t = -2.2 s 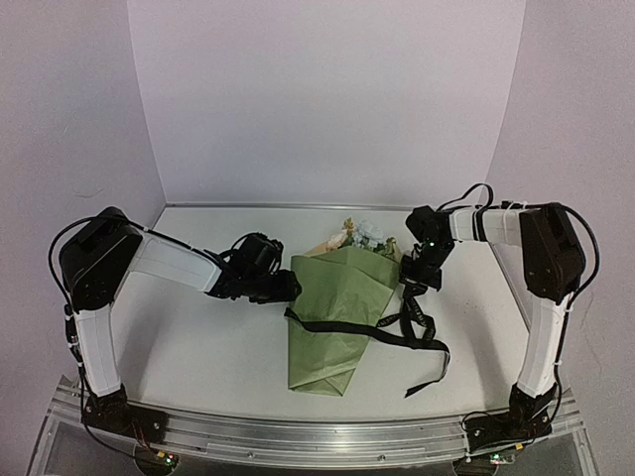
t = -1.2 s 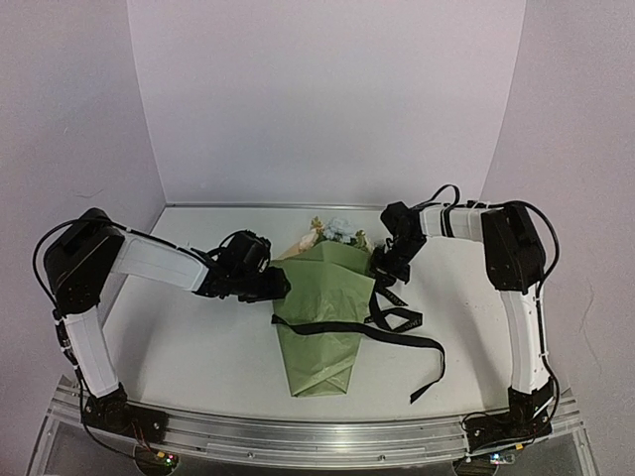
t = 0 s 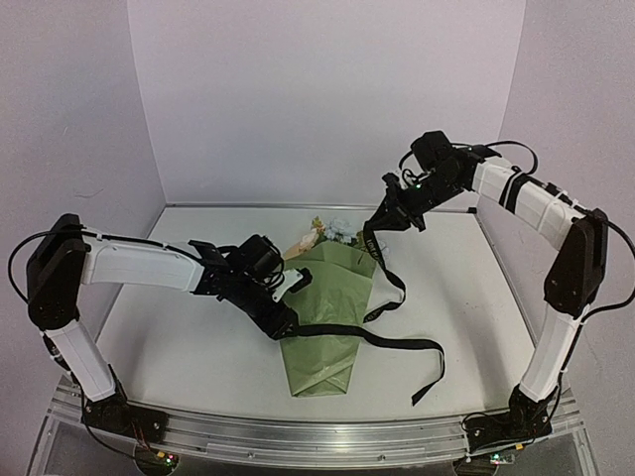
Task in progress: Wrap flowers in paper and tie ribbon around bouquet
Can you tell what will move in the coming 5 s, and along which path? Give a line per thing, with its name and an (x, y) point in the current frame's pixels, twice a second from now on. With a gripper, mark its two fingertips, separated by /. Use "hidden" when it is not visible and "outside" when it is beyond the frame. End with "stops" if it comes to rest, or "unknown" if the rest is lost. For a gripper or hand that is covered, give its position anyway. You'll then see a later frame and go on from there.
black printed ribbon: (374, 329) (371, 325) (367, 322) (362, 320) (358, 321) (359, 319) stops
robot's left gripper: (281, 318)/(298, 334) (289, 329)/(290, 330) (290, 311)/(290, 311) (289, 289)/(289, 289) (291, 287)/(291, 287) (292, 290)/(292, 290) (291, 301)/(291, 301) (297, 312)/(297, 313) (301, 317)/(301, 317) (293, 315)/(303, 318) (285, 304)/(300, 308)
robot's right gripper: (369, 227)/(369, 227) (360, 218)/(360, 218) (348, 222)/(348, 222) (315, 252)/(315, 252) (310, 307)/(310, 307) (328, 310)/(328, 310) (328, 292)/(328, 292) (328, 305)/(332, 305) (328, 303)/(335, 303) (328, 296)/(341, 297) (333, 298)/(346, 298)

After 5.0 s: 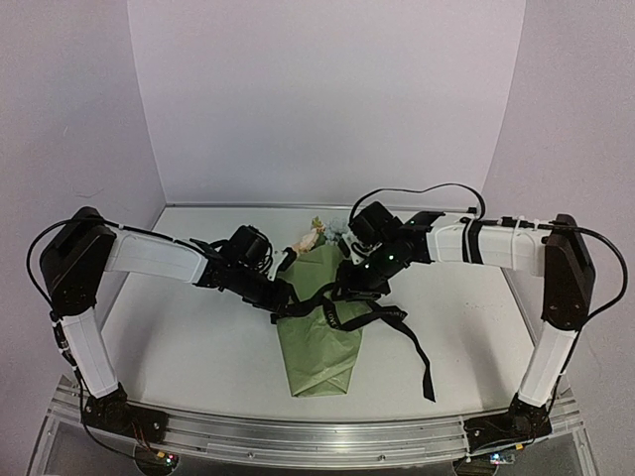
black printed ribbon: (363, 319) (363, 319) (363, 320) (362, 319) (360, 317) (358, 314) (357, 311) (355, 308) stops
robot's left gripper: (285, 304)/(300, 308) (283, 303)/(295, 306) (288, 306)/(298, 309) (291, 308)/(296, 309) (293, 309)/(294, 309) (293, 309)/(293, 309) (284, 296)/(293, 298) (262, 284)/(277, 286) (267, 301)/(280, 302) (274, 300)/(282, 300) (272, 287)/(272, 287)
robot's right gripper: (333, 298)/(346, 298) (336, 299)/(349, 300) (329, 299)/(342, 300) (329, 316)/(331, 316) (323, 310)/(323, 310) (327, 298)/(327, 298) (325, 291)/(325, 291) (319, 290)/(319, 290) (318, 291)/(318, 291) (318, 291)/(318, 291) (311, 292)/(323, 292)

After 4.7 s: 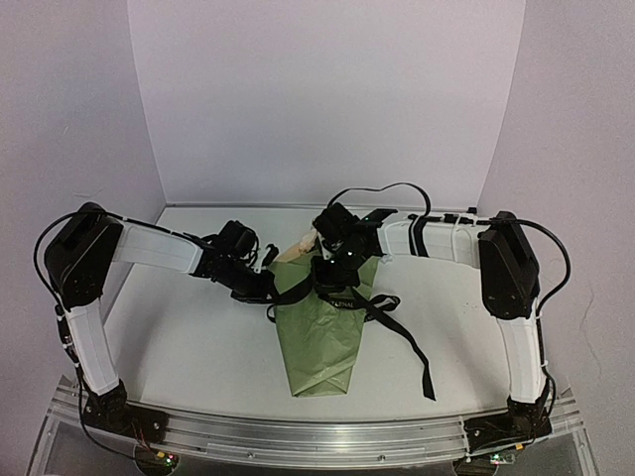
black printed ribbon: (355, 308) (352, 304) (343, 303) (339, 300) (336, 303) (332, 309) (329, 312) stops
robot's left gripper: (278, 300)/(280, 300) (263, 274)/(263, 274) (234, 266)/(234, 266) (218, 267)/(219, 267) (173, 283)/(174, 283) (151, 312)/(151, 312) (152, 311)/(153, 311) (145, 312)/(163, 294) (186, 258)/(223, 254) (241, 276)/(264, 302) (253, 308)/(262, 337)
robot's right gripper: (318, 291)/(318, 291) (312, 294)/(331, 294) (354, 308)/(383, 306) (400, 347)/(424, 338) (425, 343)/(425, 343) (446, 338)/(446, 338) (462, 327)/(464, 326) (436, 321)/(460, 320) (411, 307)/(447, 300) (388, 320)/(417, 307) (384, 334)/(407, 313)

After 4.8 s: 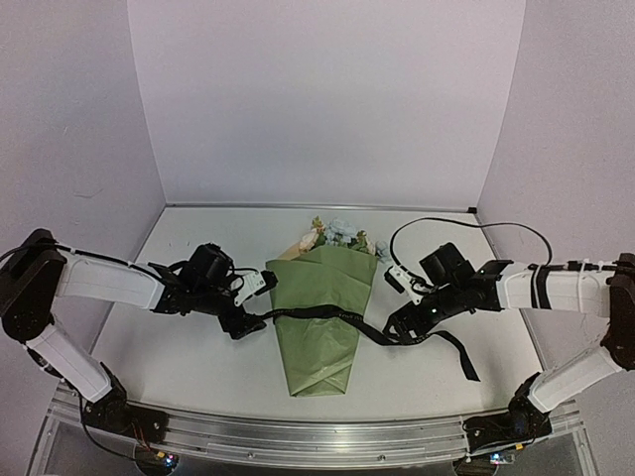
black printed ribbon: (325, 313) (325, 313) (325, 313) (328, 313) (334, 312) (341, 311) (349, 312) (355, 320) (353, 328) stops
robot's left gripper: (250, 296)/(264, 326) (258, 302)/(265, 330) (265, 308)/(268, 319) (270, 314)/(270, 314) (261, 306)/(261, 306) (228, 312)/(228, 312) (198, 306)/(198, 306) (183, 315)/(183, 315) (173, 319)/(173, 319) (169, 320)/(169, 320) (166, 292)/(166, 292)
robot's right gripper: (385, 333)/(410, 314) (384, 336)/(405, 313) (372, 348)/(389, 323) (368, 345)/(378, 329) (373, 324)/(373, 324) (399, 311)/(399, 311) (444, 314)/(444, 314) (456, 328)/(456, 328) (458, 334)/(458, 334) (458, 338)/(458, 338) (463, 329)/(463, 330)

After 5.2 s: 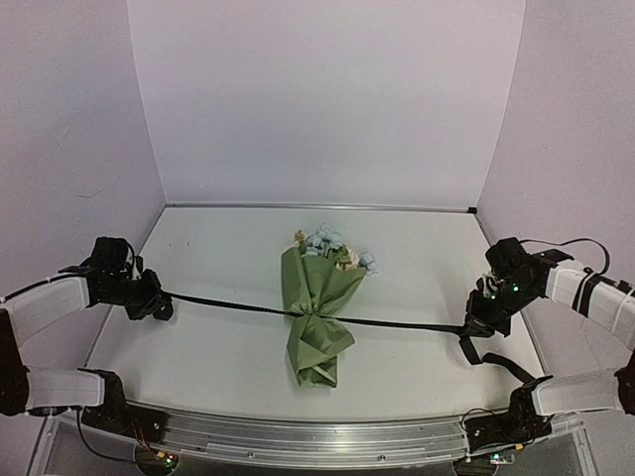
bouquet wrapped in green paper: (319, 300) (322, 310) (322, 314) stops
black printed ribbon: (356, 322) (357, 335) (347, 341) (337, 344) (337, 344) (338, 344) (338, 344) (331, 342) stops
robot's left gripper: (166, 298)/(166, 298) (170, 309)/(170, 309) (172, 316)/(177, 313) (185, 296)/(206, 289) (204, 328)/(218, 316) (212, 325)/(220, 316) (229, 301)/(229, 301) (239, 278)/(239, 278) (237, 270)/(237, 270) stops
robot's right gripper: (465, 333)/(465, 333) (468, 346)/(468, 346) (472, 362)/(485, 365) (457, 348)/(490, 350) (446, 340)/(486, 337) (440, 338)/(480, 338) (382, 322)/(414, 313) (288, 321)/(313, 307) (260, 316)/(281, 305) (257, 317)/(276, 308) (245, 301)/(263, 292)

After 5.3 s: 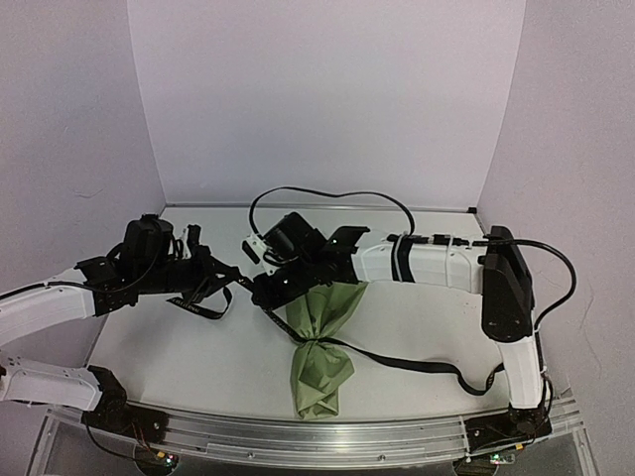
black printed ribbon: (329, 341) (341, 344) (352, 348) (353, 347) (355, 348) (355, 348) (353, 346) (335, 343) (326, 341) stops
robot's left gripper: (237, 274)/(237, 274) (278, 304)/(278, 304) (320, 333)/(320, 333) (323, 342)/(323, 342) (339, 329)/(340, 329) (341, 339)/(341, 339) (339, 338)/(341, 338) (328, 306)/(342, 307) (327, 296)/(343, 305) (339, 288)/(351, 299) (335, 307)/(341, 315)
robot's right gripper: (255, 301)/(257, 300) (307, 317)/(307, 317) (350, 345)/(350, 345) (375, 357)/(398, 343) (450, 368)/(481, 354) (462, 375)/(477, 370) (435, 342)/(435, 342) (355, 282)/(355, 282) (349, 292)/(349, 292) (350, 303)/(350, 303) (348, 308)/(348, 308)

